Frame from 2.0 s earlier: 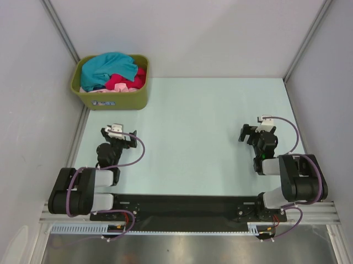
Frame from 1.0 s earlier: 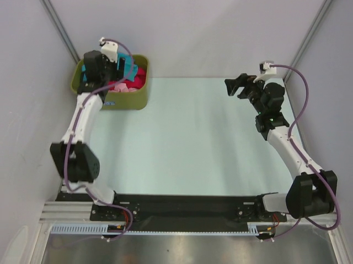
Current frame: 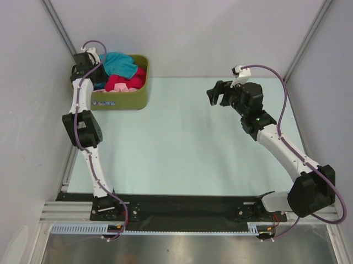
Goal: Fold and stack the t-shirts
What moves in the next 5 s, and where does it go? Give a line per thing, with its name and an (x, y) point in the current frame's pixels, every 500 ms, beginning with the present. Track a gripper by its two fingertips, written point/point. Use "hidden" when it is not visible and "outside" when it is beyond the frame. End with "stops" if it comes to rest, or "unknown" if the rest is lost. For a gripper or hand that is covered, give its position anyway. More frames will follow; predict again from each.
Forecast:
teal t-shirt: (108, 69) (117, 67) (169, 87) (188, 147) (188, 148) (188, 148) (190, 147) (201, 147) (174, 109) (157, 118) (175, 140)
robot's left gripper: (109, 78)/(109, 78) (94, 46)/(94, 46) (160, 61)/(160, 61) (168, 130)/(170, 132) (147, 126)/(158, 133) (126, 134)/(140, 139) (141, 135)/(153, 142) (166, 142)/(172, 148) (147, 98)/(147, 98) (101, 94)/(101, 94) (143, 120)/(143, 120)
robot's right gripper: (208, 91)/(223, 89) (203, 92)/(218, 89) (207, 88)/(225, 82) (217, 110)/(233, 105) (193, 152)/(203, 145) (178, 155)/(181, 153) (206, 127)/(206, 127) (237, 141)/(237, 141) (212, 115)/(212, 115) (199, 121)/(199, 121) (210, 136)/(210, 136)

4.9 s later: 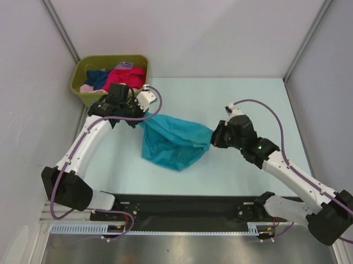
teal t-shirt: (174, 141) (181, 138) (190, 153) (197, 151) (198, 151) (200, 134) (185, 110) (165, 127) (173, 148) (180, 151) (182, 149)
robot's left gripper: (142, 120)/(142, 120) (140, 125)/(143, 129) (147, 123)/(156, 136) (165, 149)/(169, 165) (171, 151)/(171, 151) (159, 103)/(159, 103) (104, 84)/(104, 84) (111, 64)/(111, 64) (181, 79)/(183, 81) (184, 105)/(193, 120) (138, 162)/(144, 179)
robot's right gripper: (208, 138)/(208, 138) (221, 121)/(221, 121) (218, 117)/(218, 117) (233, 118)/(233, 118) (237, 122)/(237, 122) (247, 98)/(247, 98) (257, 91)/(257, 91) (222, 121)/(222, 121) (231, 152)/(232, 153) (249, 141)/(255, 145) (219, 153)/(231, 151)

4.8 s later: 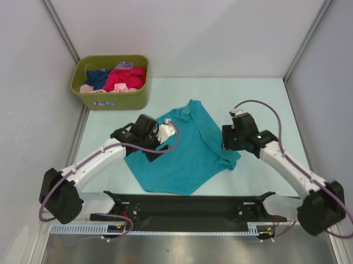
teal t-shirt: (181, 151) (184, 145) (189, 138) (189, 135) (189, 132) (205, 135) (210, 131) (195, 99) (197, 66) (196, 107) (198, 114)
robot's left gripper: (149, 140)/(158, 155) (144, 162)/(144, 164) (148, 119)/(150, 123) (169, 135)/(171, 148) (164, 153)/(165, 158) (150, 127)/(150, 127) (136, 124)/(136, 124) (144, 46)/(144, 46) (145, 66)/(145, 66) (160, 142)/(160, 146) (145, 141)/(147, 155)
robot's right gripper: (223, 145)/(234, 145) (224, 157)/(230, 155) (237, 147)/(237, 147) (244, 153)/(244, 153) (243, 150)/(243, 150) (259, 117)/(259, 117) (261, 107)/(261, 107) (248, 38)/(248, 38) (258, 54)/(258, 54) (248, 134)/(248, 134) (253, 135)/(259, 140)

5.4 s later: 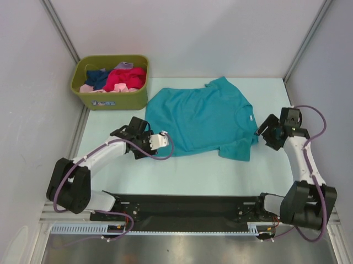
teal t-shirt: (200, 120) (200, 120) (201, 122) (202, 127) (200, 132) (200, 133) (200, 133) (200, 133) (202, 137) (202, 147) (202, 150)
robot's left gripper: (142, 143)/(144, 155) (145, 152)/(146, 154) (146, 154)/(146, 154) (136, 167)/(136, 167) (138, 145)/(138, 145) (140, 139)/(140, 139) (135, 123)/(140, 132) (139, 148)/(141, 159) (139, 157)/(139, 157) (137, 170)/(138, 178) (131, 139)/(140, 154)
robot's right gripper: (255, 134)/(266, 143) (245, 153)/(253, 161) (254, 155)/(254, 155) (261, 166)/(261, 166) (251, 143)/(251, 143) (246, 128)/(246, 128) (253, 130)/(262, 137) (250, 159)/(257, 167) (260, 164)/(260, 164) (261, 176)/(264, 181) (245, 158)/(245, 158)

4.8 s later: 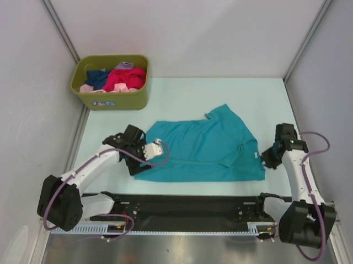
teal t-shirt: (202, 150) (202, 150) (202, 150) (202, 150) (202, 150) (201, 150) (198, 156) (197, 159) stops
robot's left gripper: (135, 156)/(139, 172) (129, 136)/(141, 148) (126, 125)/(140, 136) (143, 119)/(152, 124) (152, 120)/(160, 123) (158, 123)/(158, 123) (153, 139)/(154, 139) (145, 154)/(148, 161) (152, 137)/(157, 141) (152, 137)/(157, 141) (153, 142)/(153, 142)
robot's right gripper: (263, 163)/(265, 165) (240, 163)/(240, 163) (224, 144)/(224, 144) (229, 100)/(236, 104) (222, 104)/(228, 107) (226, 111)/(226, 111) (231, 135)/(231, 135) (235, 144)/(235, 144) (235, 143)/(235, 143) (237, 142)/(237, 142) (239, 141)/(239, 141)

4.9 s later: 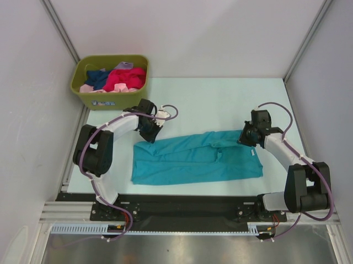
robot's left gripper: (153, 141)/(154, 142) (150, 132)/(150, 132) (137, 131)/(137, 131) (136, 144)/(136, 144) (136, 152)/(136, 152) (136, 148)/(136, 148) (131, 152)/(138, 159) (137, 143)/(144, 150) (137, 143)/(144, 150) (148, 136)/(155, 143) (135, 132)/(144, 139)
robot's right gripper: (239, 141)/(239, 141) (238, 128)/(238, 128) (244, 133)/(244, 133) (245, 154)/(245, 154) (245, 163)/(245, 163) (245, 167)/(245, 167) (242, 155)/(250, 160) (216, 153)/(222, 154) (214, 173)/(217, 173) (224, 156)/(227, 157) (252, 144)/(258, 148)

